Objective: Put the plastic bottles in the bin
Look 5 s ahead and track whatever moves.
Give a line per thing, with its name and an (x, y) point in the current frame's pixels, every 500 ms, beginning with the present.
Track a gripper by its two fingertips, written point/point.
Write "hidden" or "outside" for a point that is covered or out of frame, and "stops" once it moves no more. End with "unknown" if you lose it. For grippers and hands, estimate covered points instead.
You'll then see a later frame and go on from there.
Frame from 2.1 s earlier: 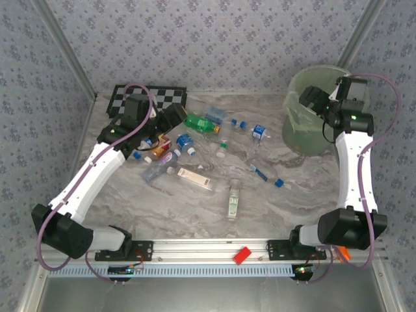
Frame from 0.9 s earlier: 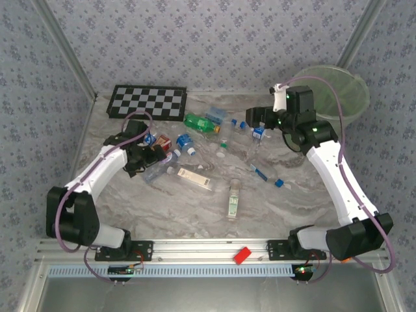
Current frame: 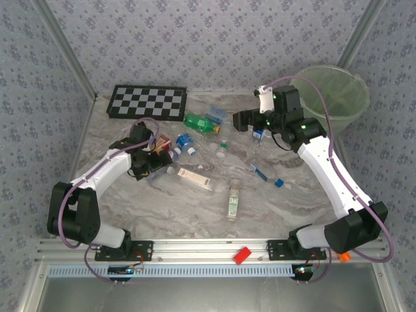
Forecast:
clear bottle with purple label: (161, 166) (163, 165) (165, 164) (166, 163) (169, 157) (180, 143) (195, 132) (212, 133) (220, 136) (226, 135) (244, 124)
robot's left gripper: (148, 174)/(167, 164) (152, 176)/(173, 168) (147, 171)/(166, 170) (152, 175)/(168, 175) (157, 174)/(168, 175) (159, 161)/(171, 163) (180, 154)/(191, 157) (197, 150)/(209, 155) (202, 151)/(213, 156) (202, 150)/(218, 158) (190, 143)/(214, 153)
robot's right gripper: (236, 117)/(258, 113) (232, 118)/(254, 113) (232, 119)/(254, 114) (232, 119)/(254, 114) (232, 119)/(254, 114) (232, 119)/(254, 115) (236, 108)/(248, 110) (222, 114)/(231, 117) (223, 116)/(228, 118) (229, 116)/(232, 117) (257, 101)/(262, 104)

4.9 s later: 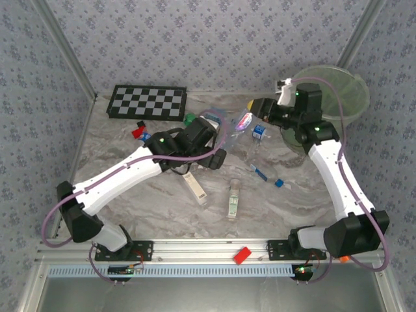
clear bottle with purple label: (238, 128) (285, 99) (317, 94) hidden hidden hidden (330, 106) (327, 105) stops
robot's left gripper: (193, 144)/(218, 154) (170, 142)/(196, 147) (164, 151)/(189, 153) (160, 153)/(184, 154) (155, 152)/(180, 152) (150, 153)/(174, 151) (145, 153)/(169, 149) (143, 160)/(165, 152) (136, 174)/(156, 165) (133, 177)/(154, 167) (134, 177)/(156, 168)
robot's right gripper: (250, 105)/(254, 108) (307, 78)/(313, 82) (357, 65)/(365, 70) (351, 74)/(359, 78) (332, 81)/(360, 90) (301, 68)/(330, 74) (254, 81)/(282, 77) (220, 104)/(244, 96) (198, 139)/(215, 129) (186, 157)/(199, 148) (175, 168)/(185, 161)

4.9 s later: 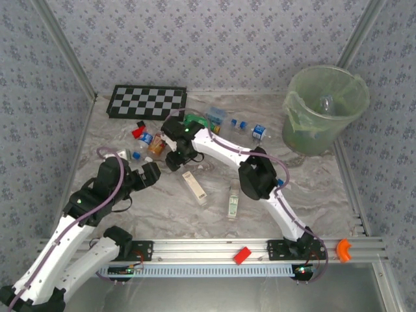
clear bottle with cream label: (193, 185) (195, 185) (203, 174) (219, 143) (246, 114) (287, 104) (329, 95) hidden hidden hidden hidden
robot's left gripper: (133, 177)/(155, 168) (135, 173)/(158, 165) (135, 166)/(158, 158) (137, 163)/(160, 154) (150, 150)/(172, 142) (174, 138)/(195, 133) (184, 138)/(205, 134) (190, 135)/(210, 132) stops
robot's right gripper: (175, 166)/(185, 159) (178, 170)/(185, 166) (187, 157)/(192, 155) (207, 118)/(213, 118) (243, 79)/(250, 79) (332, 51)/(340, 54) (356, 54)/(365, 57) (358, 66)/(367, 68) (341, 86)/(348, 88) (332, 100)/(338, 102) (329, 96)/(344, 101)

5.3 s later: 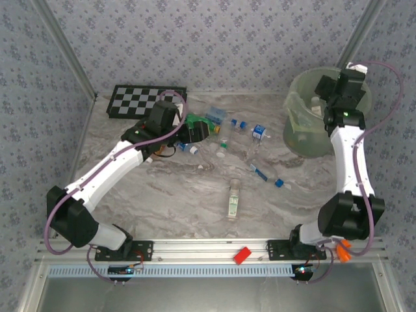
amber bottle with red label: (156, 146) (156, 146) (156, 146) (158, 146) (160, 145) (161, 145) (163, 144) (172, 137) (195, 118) (203, 114) (206, 113)
robot's left gripper: (184, 134)/(205, 130) (165, 136)/(187, 130) (142, 154)/(163, 145) (142, 161)/(159, 156) (147, 159)/(163, 155) (152, 159)/(166, 156) (157, 159)/(163, 158) (165, 152)/(171, 152) (191, 133)/(197, 134) (197, 132)/(203, 133) (201, 132)/(206, 133)
robot's right gripper: (328, 82)/(351, 91) (286, 78)/(315, 82) (243, 106)/(269, 103) (240, 118)/(265, 113) (248, 120)/(273, 117) (245, 121)/(270, 117) (244, 119)/(268, 117) (240, 106)/(260, 109) (216, 103)/(227, 109) (214, 100)/(221, 106) (214, 97)/(222, 103)

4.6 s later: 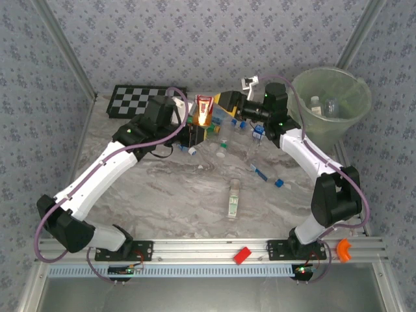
amber bottle with red label: (203, 114) (207, 113) (211, 115) (217, 119) (226, 115) (271, 98) (313, 96) (341, 100) (327, 115) (313, 130) (311, 133)
robot's left gripper: (198, 133)/(203, 134) (202, 132)/(207, 133) (206, 134)/(211, 135) (211, 137)/(216, 138) (205, 135)/(221, 139) (184, 121)/(204, 122) (173, 134)/(192, 133) (173, 136)/(192, 135) (174, 134)/(193, 132) (173, 137)/(193, 134) (170, 144)/(191, 139)
robot's right gripper: (214, 99)/(221, 106) (217, 96)/(226, 102) (219, 96)/(226, 99) (211, 106)/(217, 109) (223, 100)/(227, 103) (274, 79)/(283, 85) (334, 64)/(349, 73) (359, 80)/(375, 89) (332, 86)/(356, 99) (327, 84)/(354, 97) (264, 117)/(291, 120)

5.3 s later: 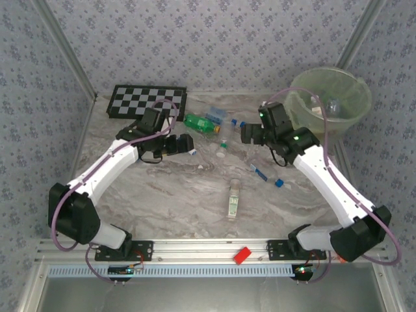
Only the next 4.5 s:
clear bottle with pale green label: (233, 200) (233, 200) (233, 200) (233, 199) (233, 188) (247, 155) (292, 117) (318, 93) (318, 92) (313, 95)
robot's left gripper: (169, 151)/(190, 146) (176, 160)/(195, 156) (178, 162)/(197, 160) (176, 164)/(195, 162) (176, 164)/(195, 162) (179, 148)/(197, 147) (180, 137)/(199, 135) (182, 129)/(201, 128) (181, 125)/(201, 123) (181, 123)/(201, 120)
robot's right gripper: (247, 132)/(273, 132) (235, 158)/(253, 161) (229, 175)/(244, 178) (227, 188)/(240, 190) (227, 177)/(235, 178) (243, 129)/(251, 131) (300, 80)/(311, 83) (339, 55)/(350, 59) (334, 64)/(343, 68) (319, 67)/(339, 78)

